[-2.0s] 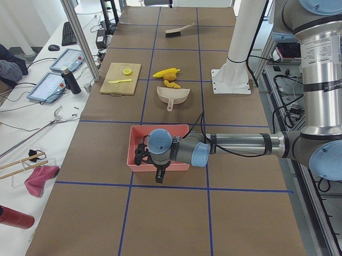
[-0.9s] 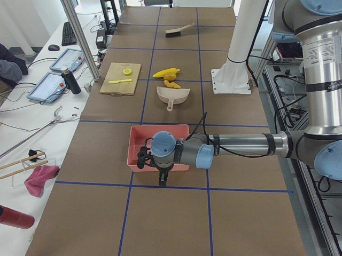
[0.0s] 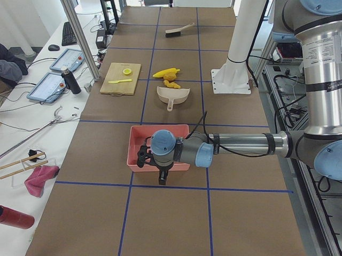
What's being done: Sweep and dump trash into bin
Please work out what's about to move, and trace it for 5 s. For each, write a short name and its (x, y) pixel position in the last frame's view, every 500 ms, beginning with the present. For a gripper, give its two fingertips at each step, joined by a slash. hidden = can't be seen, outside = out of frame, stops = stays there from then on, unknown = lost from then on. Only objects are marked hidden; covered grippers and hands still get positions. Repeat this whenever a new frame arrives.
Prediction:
robot's left gripper: (164, 179)/(167, 161) (166, 182)/(168, 164) (167, 186)/(169, 167) (163, 182)/(166, 163) (150, 166)/(156, 149) (144, 138)/(154, 125) (147, 121)/(159, 112) (155, 111)/(167, 105) (162, 106)/(175, 103) (165, 106)/(178, 105) (165, 107)/(179, 106)
robot's right gripper: (171, 7)/(170, 3) (170, 6)/(169, 2) (174, 5)/(173, 1) (183, 7)/(180, 4) (187, 13)/(184, 9) (188, 19)/(185, 14) (188, 24)/(185, 19) (189, 28)/(186, 23) (189, 29)/(186, 24) (189, 29)/(187, 26) (187, 28)/(186, 27)

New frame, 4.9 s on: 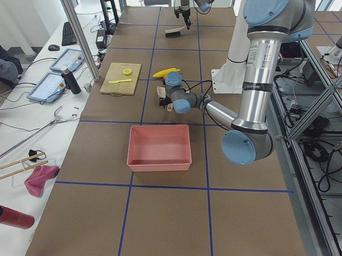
beige hand brush with black bristles: (177, 31) (173, 25) (169, 26) (165, 34) (164, 43) (168, 53) (171, 62) (173, 70) (174, 74) (175, 79) (173, 81)
yellow corn cob: (166, 73) (166, 73) (166, 73) (166, 73) (166, 73) (166, 73) (167, 74) (167, 77) (168, 82) (168, 88) (169, 92)
robot's right gripper: (188, 29)/(187, 27) (183, 23)/(183, 22) (175, 20)/(175, 19) (173, 31)/(172, 29) (176, 44)/(175, 42) (181, 54)/(180, 52) (185, 62)/(184, 60) (187, 69)/(187, 67) (191, 74)/(191, 72) (191, 80)/(190, 78) (189, 81)/(189, 80)

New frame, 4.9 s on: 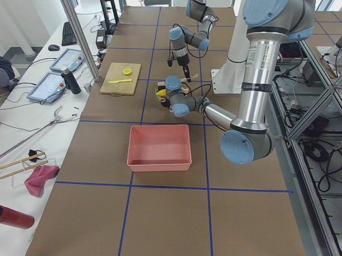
beige hand brush with black bristles: (175, 82) (166, 75) (157, 59) (147, 42) (145, 32) (151, 29) (156, 26) (161, 27) (164, 30) (166, 34) (167, 38)
beige dustpan: (172, 97) (172, 97) (171, 97) (171, 97) (165, 98) (156, 99) (146, 100) (151, 117) (163, 141) (167, 152) (167, 157)
yellow corn cob: (169, 92) (169, 92) (168, 92) (168, 92) (163, 92) (154, 91) (145, 91) (149, 107) (159, 131) (160, 141) (157, 143)
brown toy potato: hidden hidden hidden hidden hidden hidden (153, 95) (161, 110) (172, 132) (175, 138) (173, 138)
yellow toy ginger root: hidden hidden hidden hidden hidden hidden (145, 102) (153, 118) (165, 142) (168, 150) (166, 150)
robot's left gripper: (169, 108)/(174, 108) (169, 108)/(174, 108) (169, 108)/(174, 108) (169, 108)/(174, 108) (168, 105)/(173, 105) (164, 99)/(169, 99) (155, 107)/(160, 106) (164, 134)/(169, 131) (182, 153)/(186, 149) (188, 160)/(193, 157) (183, 161)/(189, 158)
robot's right gripper: (190, 82)/(189, 80) (182, 75)/(182, 74) (172, 63)/(173, 62) (159, 43)/(160, 43) (164, 26)/(164, 25) (168, 22)/(168, 20) (170, 23)/(169, 22) (171, 25)/(171, 24) (174, 29)/(174, 27) (178, 34)/(177, 32) (178, 37)/(178, 35)

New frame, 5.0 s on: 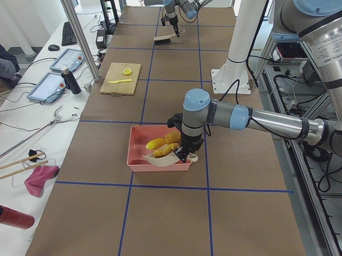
beige dustpan: (167, 157) (164, 142) (161, 127) (160, 113) (170, 102) (181, 91) (182, 89) (181, 88) (178, 87) (176, 87) (175, 89)
yellow corn cob: (157, 143) (151, 145) (144, 147) (138, 149) stops
yellow toy ginger root: (166, 150) (163, 148) (161, 147) stops
robot's left gripper: (183, 162)/(189, 158) (180, 158)/(186, 156) (175, 145)/(182, 144) (167, 125)/(174, 125) (169, 112)/(174, 113) (176, 104)/(182, 105) (179, 100)/(184, 100) (175, 99)/(180, 100) (173, 99)/(177, 99) stops
robot's right gripper: (178, 37)/(178, 35) (179, 38)/(179, 36) (180, 38)/(179, 37) (180, 38)/(180, 37) (180, 39)/(179, 35) (170, 31)/(170, 26) (158, 13)/(159, 8) (159, 4)/outside (162, 2)/outside stops

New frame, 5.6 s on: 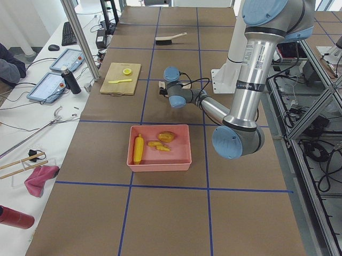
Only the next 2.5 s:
robot's left gripper: (164, 95)/(178, 96) (148, 100)/(163, 99) (136, 121)/(148, 112) (138, 150)/(145, 137) (149, 172)/(152, 155) (151, 178)/(153, 161)

